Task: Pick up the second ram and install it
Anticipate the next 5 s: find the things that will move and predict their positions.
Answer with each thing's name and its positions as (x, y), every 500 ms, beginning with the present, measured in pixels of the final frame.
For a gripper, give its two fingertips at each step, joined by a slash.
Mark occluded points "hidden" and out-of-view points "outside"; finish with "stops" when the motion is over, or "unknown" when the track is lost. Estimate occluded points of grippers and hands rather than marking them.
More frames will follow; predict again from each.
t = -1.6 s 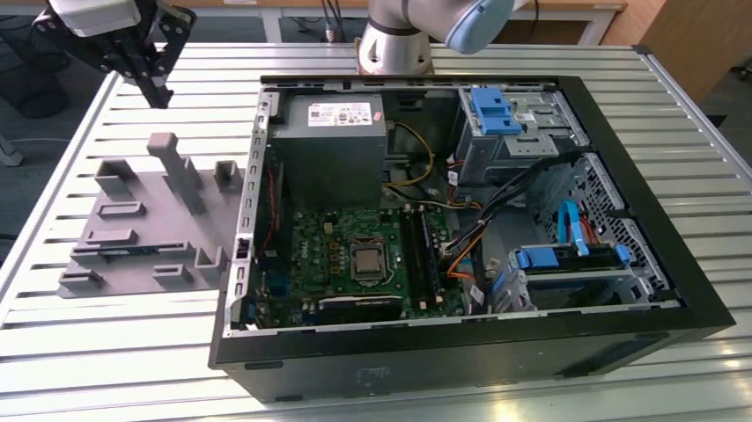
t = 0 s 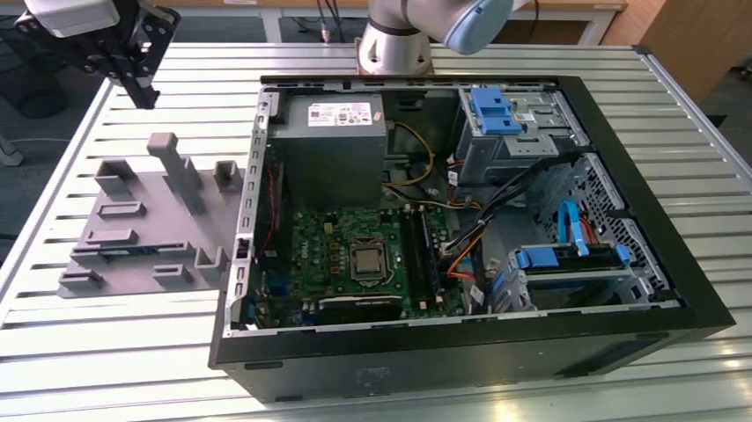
gripper: (154, 110)/(153, 110) (150, 110)/(149, 110) (146, 111)/(145, 111) (142, 111)/(141, 111) (137, 111)/(137, 111) (131, 111)/(130, 111) (126, 114)/(125, 114) (120, 121)/(120, 121) (114, 127)/(113, 127) (105, 131)/(104, 131) (92, 132)/(91, 132)

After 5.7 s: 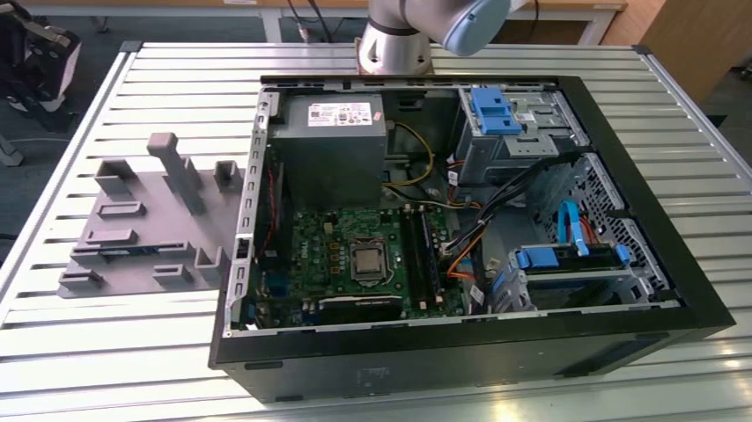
gripper: (70, 133)/(69, 133) (54, 134)/(54, 134) (47, 135)/(46, 135) stops

